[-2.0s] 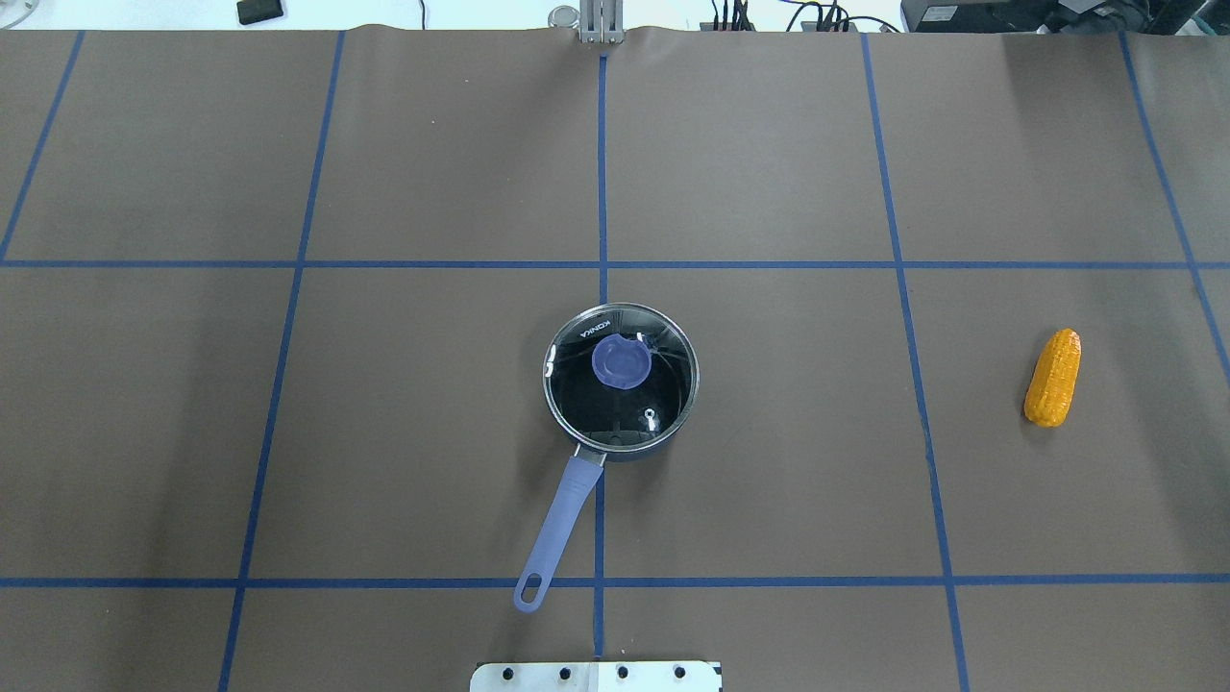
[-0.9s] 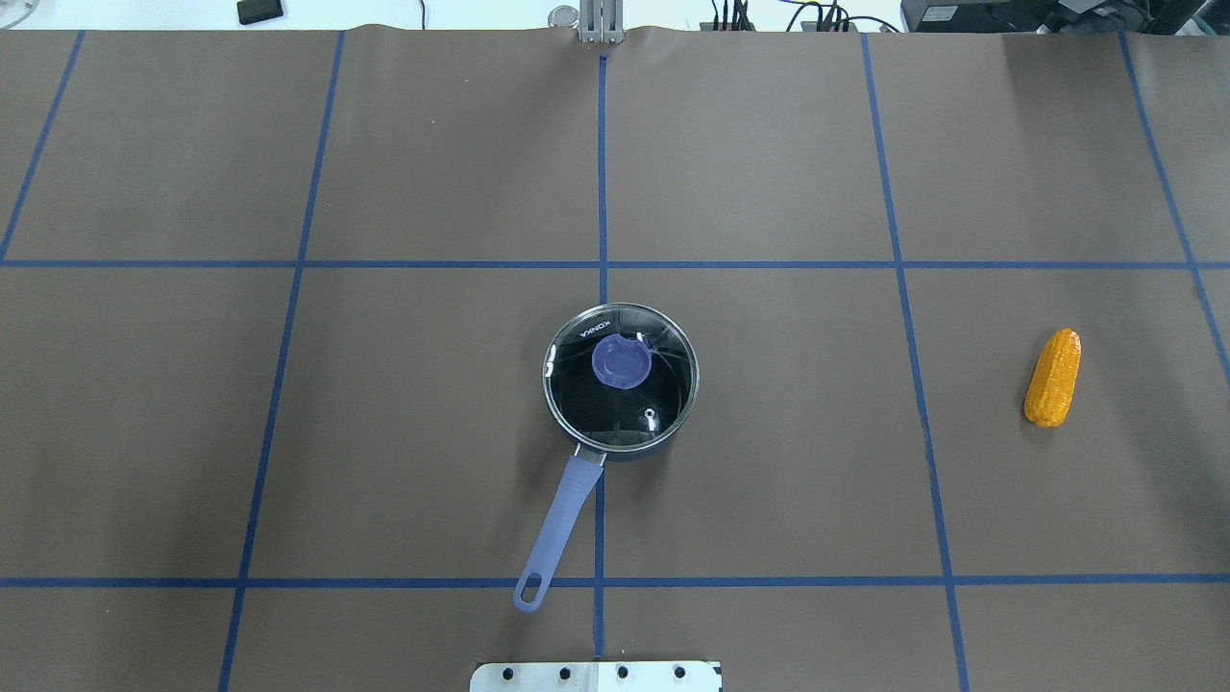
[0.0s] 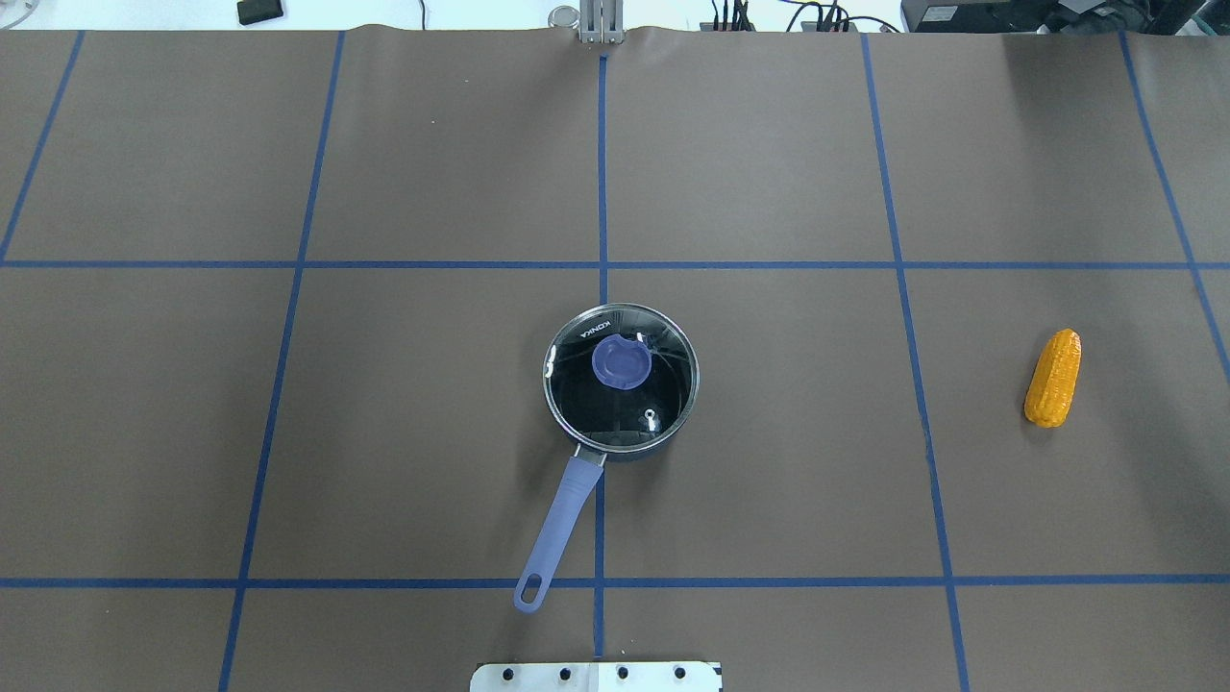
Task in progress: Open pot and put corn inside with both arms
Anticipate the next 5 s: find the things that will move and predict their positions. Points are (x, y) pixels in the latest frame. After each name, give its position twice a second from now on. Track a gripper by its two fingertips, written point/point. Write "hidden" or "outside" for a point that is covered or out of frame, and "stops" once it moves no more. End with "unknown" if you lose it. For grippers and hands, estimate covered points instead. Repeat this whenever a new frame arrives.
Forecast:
glass lid with blue knob: (621, 377) (621, 377) (621, 377) (621, 377) (621, 377) (621, 377) (621, 377) (621, 375) (486, 336) (346, 302) (242, 330)
robot's left gripper: outside outside/(68, 150) (232, 181)/(312, 184) (438, 267)/(522, 264) (568, 319)/(650, 315) (582, 344)/(662, 342) (589, 363)/(665, 363) (593, 361)/(649, 361) (503, 322)/(563, 329) (315, 280)/(369, 299) (143, 294)/(190, 320)
robot's right gripper: outside (1179, 182)/outside (1119, 209)/(1198, 204) (1092, 230)/(1169, 225) (1086, 234)/(1163, 229) (1084, 235)/(1161, 229) (1084, 236)/(1161, 230) (1081, 236)/(1159, 229) (1079, 235)/(1156, 229) (1068, 243)/(1145, 236) (1063, 246)/(1140, 240)

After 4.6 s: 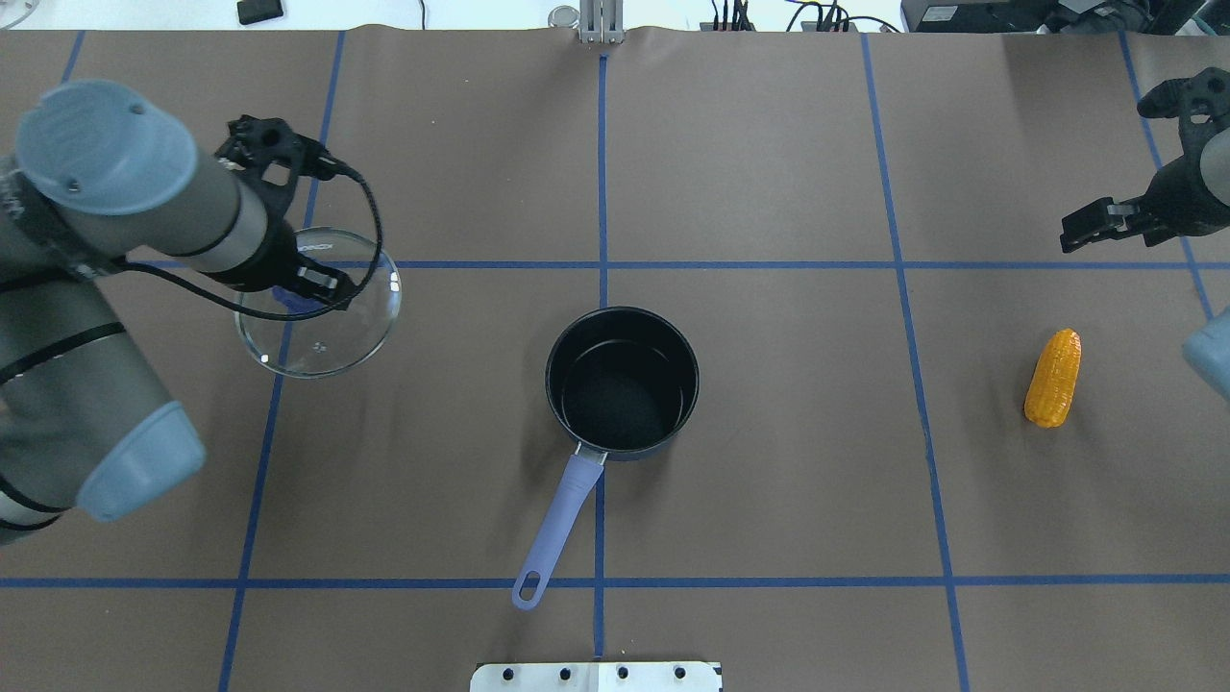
glass lid with blue knob: (317, 302) (228, 335) (138, 368) (102, 386) stops
yellow corn cob: (1053, 377) (1053, 377) (1053, 377) (1053, 377) (1053, 377) (1053, 377) (1053, 377) (1053, 377) (1053, 377) (1037, 370) (1018, 363)
robot's left gripper: (285, 279)/(337, 300) (123, 301)/(169, 329) (71, 349)/(110, 378) (73, 364)/(109, 392) (80, 363)/(116, 391) (78, 347)/(128, 385) outside/(39, 303) outside outside stops
robot's right gripper: (1066, 244)/(1144, 237) (1062, 246)/(1139, 239) (1061, 246)/(1137, 240) (1061, 246)/(1137, 240) (1061, 245)/(1138, 239) (1062, 245)/(1139, 238) (1064, 248)/(1141, 242) (1076, 271)/(1152, 265) (1067, 327)/(1143, 330) (1015, 360)/(1089, 370) (1005, 379)/(1059, 386)

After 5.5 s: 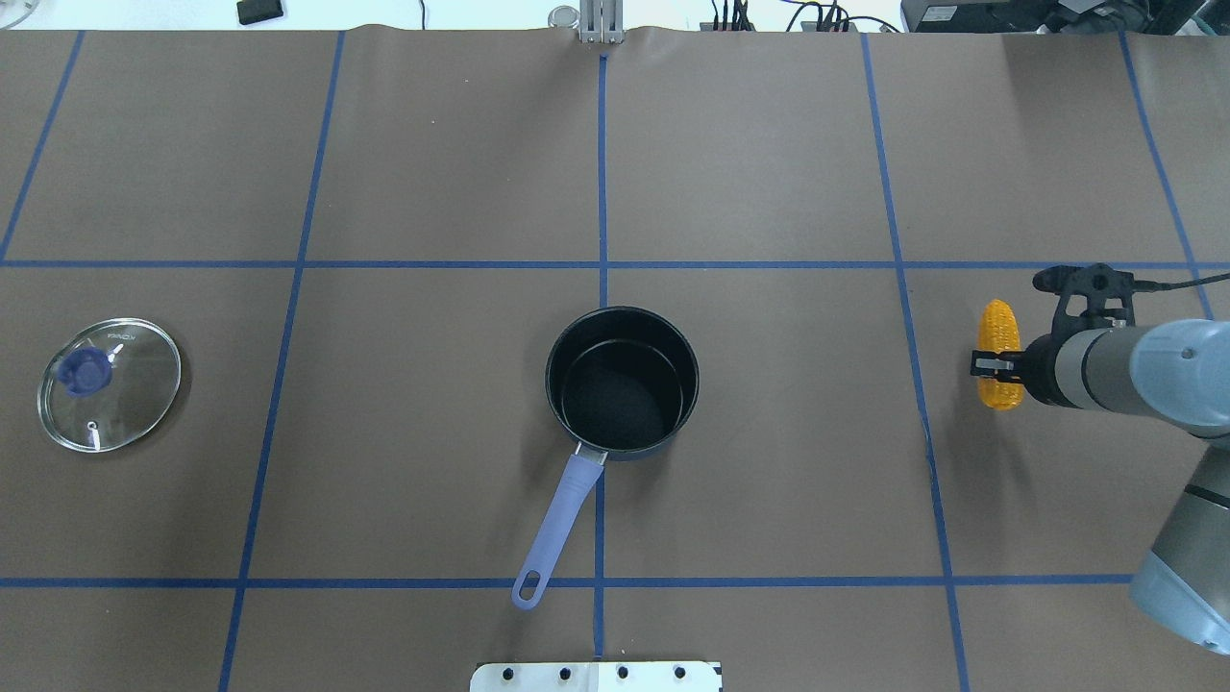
yellow corn cob: (999, 356) (851, 301) (706, 311) (676, 340) (646, 369) (628, 386) stops
robot's right gripper: (977, 365)/(1007, 368) (833, 304)/(863, 308) (675, 322)/(707, 327) (612, 354)/(658, 361) (614, 317)/(689, 328) (785, 175)/(863, 177) (1052, 135)/(1131, 120) outside outside stops

